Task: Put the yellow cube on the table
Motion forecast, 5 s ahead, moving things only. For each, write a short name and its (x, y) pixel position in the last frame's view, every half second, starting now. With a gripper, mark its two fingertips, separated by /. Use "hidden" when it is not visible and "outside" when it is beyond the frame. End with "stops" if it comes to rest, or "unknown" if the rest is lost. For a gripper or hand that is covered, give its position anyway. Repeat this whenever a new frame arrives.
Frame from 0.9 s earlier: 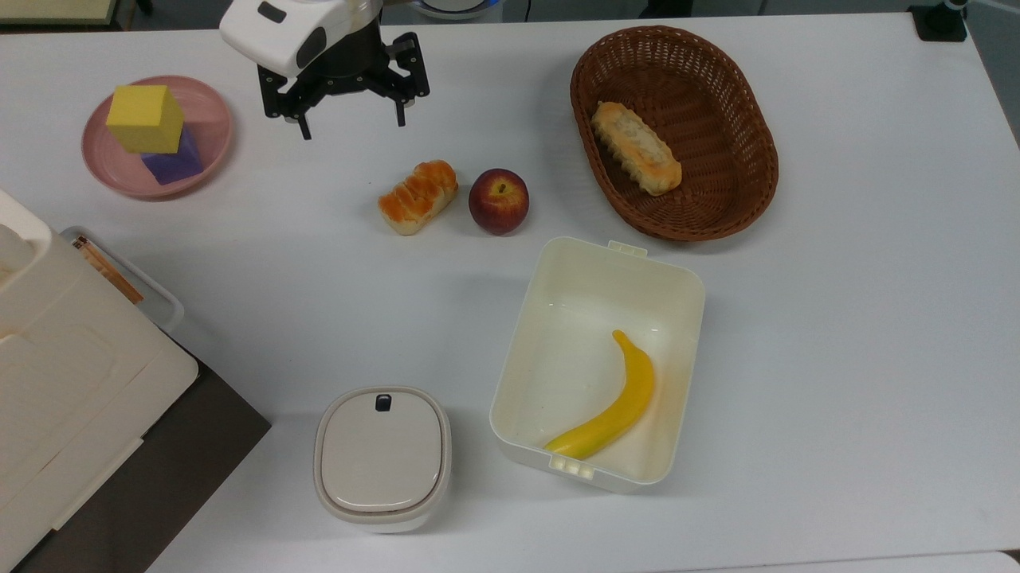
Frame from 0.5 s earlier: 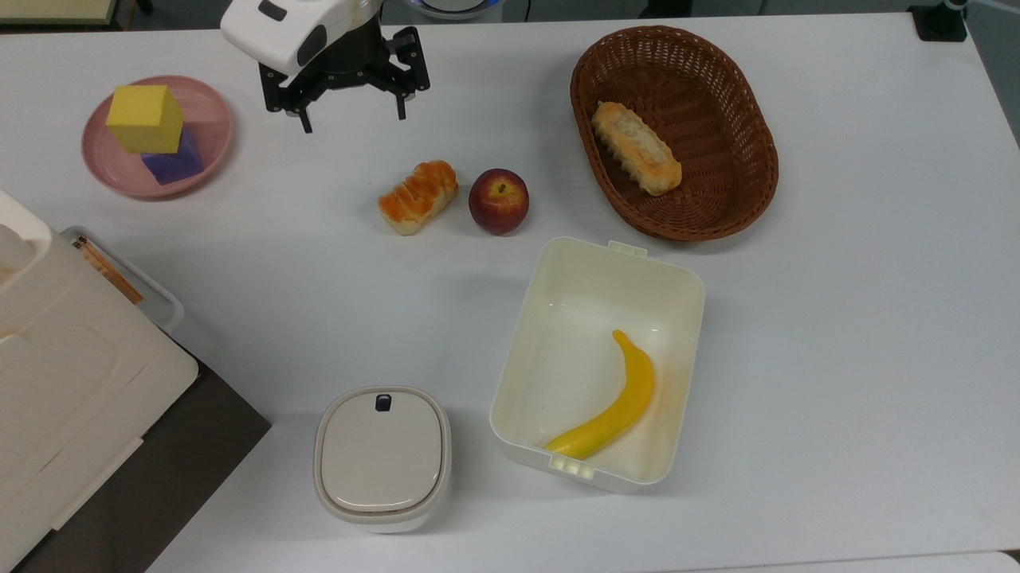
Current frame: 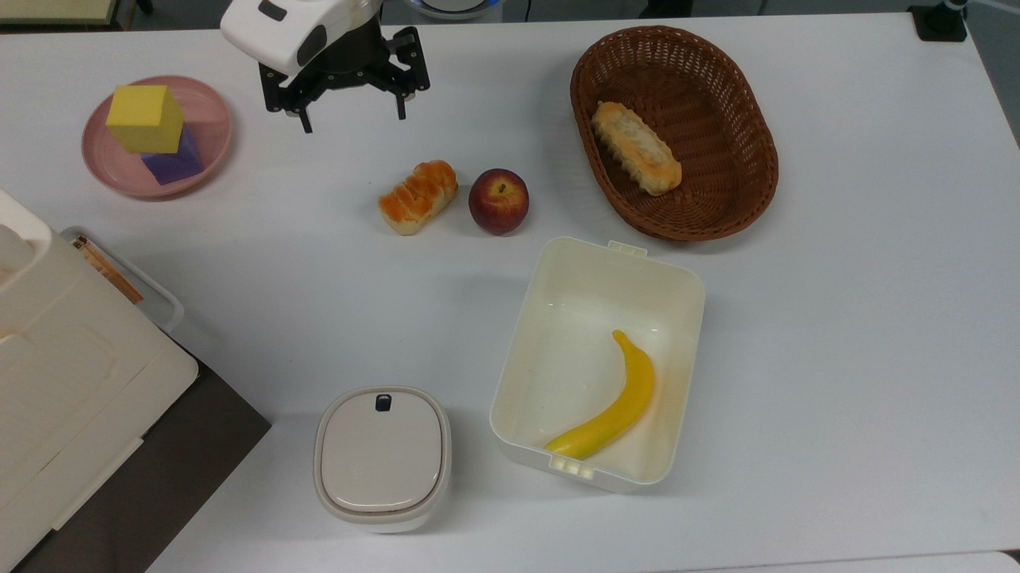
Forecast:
yellow cube: (145, 119) (145, 119) (145, 119) (145, 119) (145, 119) (145, 119) (145, 119) (145, 119) (146, 120) (149, 120) (207, 144)
gripper: (310, 124)/(394, 112) (317, 115)/(400, 103) (317, 114)/(400, 102) (316, 112)/(399, 100) (250, 74)/(338, 68) (136, 44)/(221, 43) (92, 58)/(167, 57) (100, 98)/(172, 97) (106, 109)/(174, 107) (121, 112)/(162, 111) (175, 128)/(217, 125)

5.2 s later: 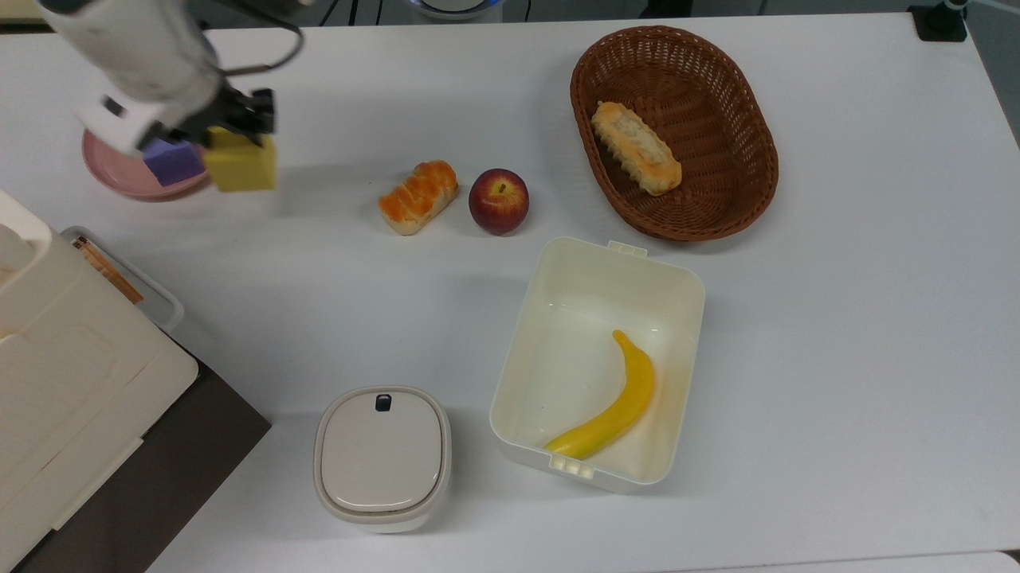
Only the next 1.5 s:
yellow cube: (239, 158) (323, 230) (343, 254) (347, 259)
gripper: (212, 146)/(254, 142) (301, 222)/(343, 218) (303, 233)/(376, 228) (258, 125)/(347, 124)

